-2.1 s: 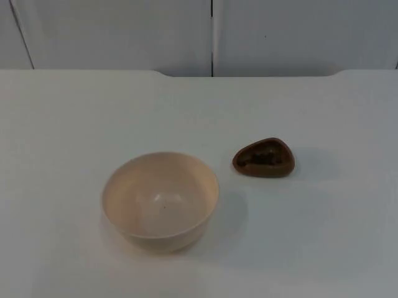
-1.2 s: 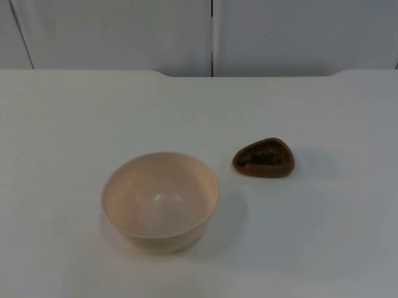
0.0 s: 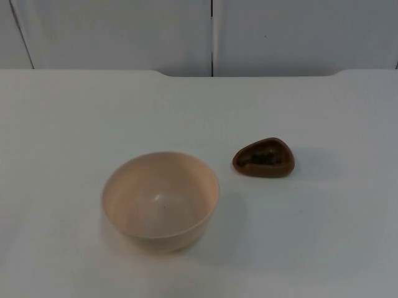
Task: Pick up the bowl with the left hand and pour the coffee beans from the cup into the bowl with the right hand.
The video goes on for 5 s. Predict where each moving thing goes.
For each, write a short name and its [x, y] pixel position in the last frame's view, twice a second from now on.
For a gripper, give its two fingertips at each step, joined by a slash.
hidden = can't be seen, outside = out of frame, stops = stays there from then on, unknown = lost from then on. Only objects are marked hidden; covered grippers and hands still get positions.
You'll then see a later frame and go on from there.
pale pink bowl: [160, 201] [160, 201] [160, 201] [160, 201] [160, 201] [160, 201] [160, 201] [160, 201] [158, 200] [151, 199] [147, 189]
robot's left gripper: outside outside outside/[26, 97] [20, 141]/[82, 128] [41, 179]/[99, 164] [60, 202]/[115, 183] [65, 219]/[110, 204] [66, 212]/[110, 199] [75, 209]/[114, 199] [94, 204]/[95, 204] [95, 192]/[96, 192]

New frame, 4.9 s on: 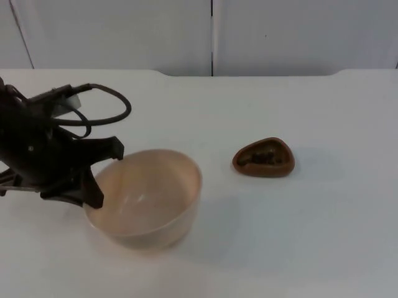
pale pink bowl: [144, 199] [155, 152] [177, 177] [175, 177] [185, 184] [214, 188] [213, 188] [212, 190] [212, 193] stops
robot's left gripper: [95, 204]/[96, 204] [108, 161]/[109, 161] [124, 170]/[125, 170] [123, 168]/[124, 168] [132, 176]/[132, 176] [158, 181]/[159, 181] [158, 181]/[158, 181] [157, 182]/[158, 182] [156, 184]/[157, 184] stops

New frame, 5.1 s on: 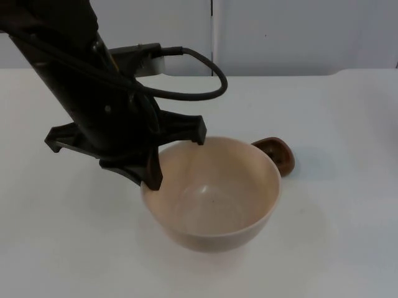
triangular brown wooden cup: [265, 159] [265, 159] [265, 159] [265, 159] [265, 159] [265, 159] [265, 159] [266, 159] [274, 157] [276, 144] [291, 99]
dark coffee beans: [261, 159] [261, 159] [261, 159] [261, 159] [261, 159] hidden hidden hidden [271, 156] [271, 144] [285, 101]
robot's right gripper: outside [396, 16]/outside [315, 65]/[368, 55] [300, 111]/[350, 100] [277, 131]/[323, 119] [277, 146]/[320, 132] [278, 154]/[314, 142] [278, 157]/[310, 147] [289, 154]/[299, 151] [291, 141]/[296, 139] [304, 94]/[310, 92]

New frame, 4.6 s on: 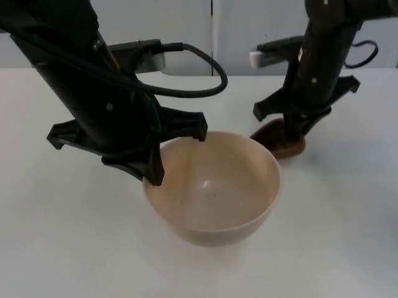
triangular brown wooden cup: [276, 140] [295, 89] [315, 37] [319, 27] [302, 52] [282, 82] [273, 73] [284, 29] [267, 11] [269, 0] [276, 22]
dark coffee beans: [271, 141] [289, 92] [307, 41] [310, 31] [293, 57] [272, 88] [262, 83] [269, 40] [254, 27] [256, 19] [261, 46]
robot's right gripper: [292, 134]/[298, 133] [308, 84]/[314, 83] [337, 21]/[343, 18] [340, 13]/[346, 11] [307, 39]/[314, 36] [294, 58]/[300, 54] [281, 38]/[286, 32] outside outside outside outside

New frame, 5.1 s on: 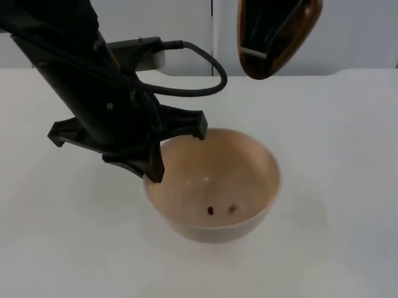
pale pink bowl: [213, 185] [213, 185] [213, 185] [213, 185] [213, 186] [212, 185] [212, 185] [210, 186] [208, 186] [205, 189] [204, 201]
triangular brown wooden cup: [277, 27] [267, 18] [256, 9] [245, 0] [254, 2] [261, 22] [267, 44] [277, 55] [287, 67] [302, 89] [334, 152]
dark coffee beans: [262, 52] [244, 106] [225, 160] [206, 215] [206, 215] [206, 215] [204, 215] [202, 215] [200, 215] [198, 217] [196, 228]
robot's left gripper: [158, 178]/[159, 178] [157, 178]/[158, 178] [157, 178]/[158, 178] [157, 178]/[158, 178] [157, 178]/[158, 178] [157, 178]/[158, 178] [157, 178]/[158, 178] [157, 178]/[158, 178] [157, 178]/[158, 178] [152, 176]/[153, 176] [151, 185]/[152, 185]
robot's right gripper: outside outside outside outside outside outside [280, 10]/[285, 2] [281, 47]/[286, 42] [284, 53]/[290, 50] [320, 73]/[326, 71] [367, 146]/[373, 145]

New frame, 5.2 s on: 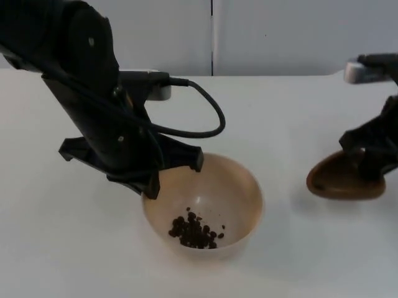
triangular brown wooden cup: [346, 177] [349, 219] [348, 219] [347, 219] [347, 218] [343, 212] stops
dark coffee beans: [195, 232] [197, 226] [198, 225] [200, 225] stops
robot's left gripper: [154, 195]/[154, 195] [157, 190]/[158, 190] [158, 188]/[159, 188] [159, 195]/[160, 195] [157, 196]/[165, 197] [140, 185]/[188, 191] [141, 132]/[192, 136] [131, 75]/[187, 74] [102, 15]/[165, 12] outside outside
robot's right gripper: [370, 169]/[376, 168] [373, 214]/[379, 214] [372, 218]/[378, 218] [372, 218]/[378, 218] [371, 217]/[378, 216] [342, 206]/[390, 207] [353, 144]/outside outside outside outside outside

